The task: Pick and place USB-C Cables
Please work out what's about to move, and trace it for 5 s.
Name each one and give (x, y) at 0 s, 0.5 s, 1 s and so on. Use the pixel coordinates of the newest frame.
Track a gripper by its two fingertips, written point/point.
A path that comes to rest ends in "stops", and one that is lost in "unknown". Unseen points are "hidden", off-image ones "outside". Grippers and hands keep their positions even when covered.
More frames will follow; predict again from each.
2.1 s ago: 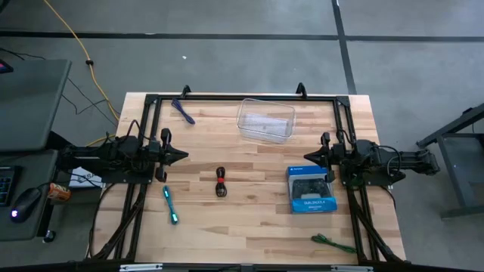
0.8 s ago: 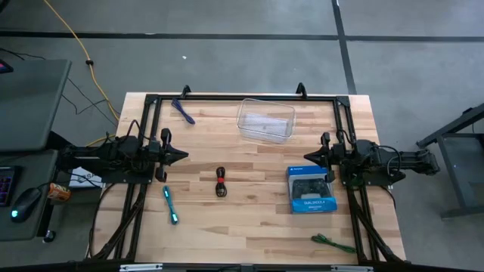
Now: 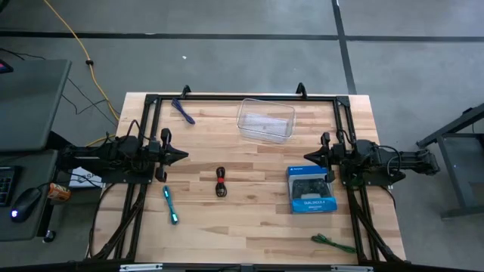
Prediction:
robot's left gripper: (188, 155)/(188, 155) (188, 155)/(188, 155) (188, 155)/(188, 155) (188, 155)/(188, 155) (188, 155)/(188, 155) (189, 155)/(189, 155) (199, 161)/(197, 168) (219, 178)/(214, 190) (231, 181)/(225, 192) (226, 179)/(218, 186) (226, 176)/(217, 180)

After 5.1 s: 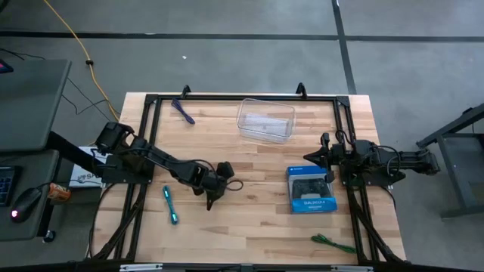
black coiled cable with red strap: (221, 182) hidden (224, 182) (227, 179) (240, 161) (256, 136) (261, 120) (263, 111) hidden hidden hidden
robot's left gripper: (226, 175)/(217, 180) (229, 175)/(221, 179) (228, 172)/(221, 177) (227, 169)/(221, 176) (233, 169)/(233, 169) (256, 126)/(256, 126) (260, 109)/(260, 109) (256, 112)/(256, 112) (254, 121)/(254, 121) (251, 126)/(251, 126) (251, 125)/(252, 128)

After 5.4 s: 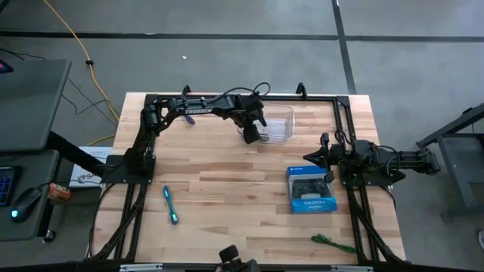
robot's left gripper: (251, 125)/(253, 130) (253, 116)/(257, 124) (254, 102)/(257, 112) (226, 134)/(227, 145) (219, 139)/(218, 151) stops
robot's right gripper: (304, 157)/(304, 157) (304, 157)/(304, 157) (303, 158)/(303, 158) (303, 158)/(303, 158) (303, 158)/(303, 158) (303, 158)/(303, 158) (303, 157)/(303, 157) (314, 147)/(314, 146) (297, 164)/(294, 154) (304, 215)/(306, 207) (319, 237)/(325, 229)

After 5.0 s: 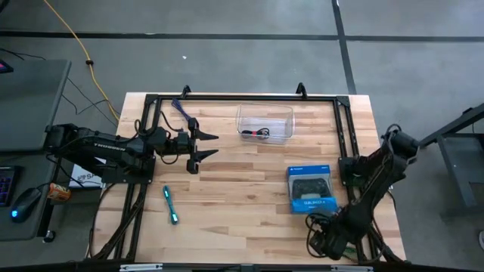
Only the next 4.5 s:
green bundled cable: (333, 243) (333, 243) (333, 243) (333, 243) (335, 245) (337, 249) hidden hidden hidden (277, 125)
robot's right gripper: (319, 237)/(325, 229) (317, 247)/(324, 240) (320, 240)/(326, 233) (320, 242)/(327, 235) (320, 245)/(326, 237) (323, 242)/(324, 240) (275, 209)/(275, 208) (248, 129)/(248, 129) (256, 113)/(256, 113) (265, 119)/(265, 119)

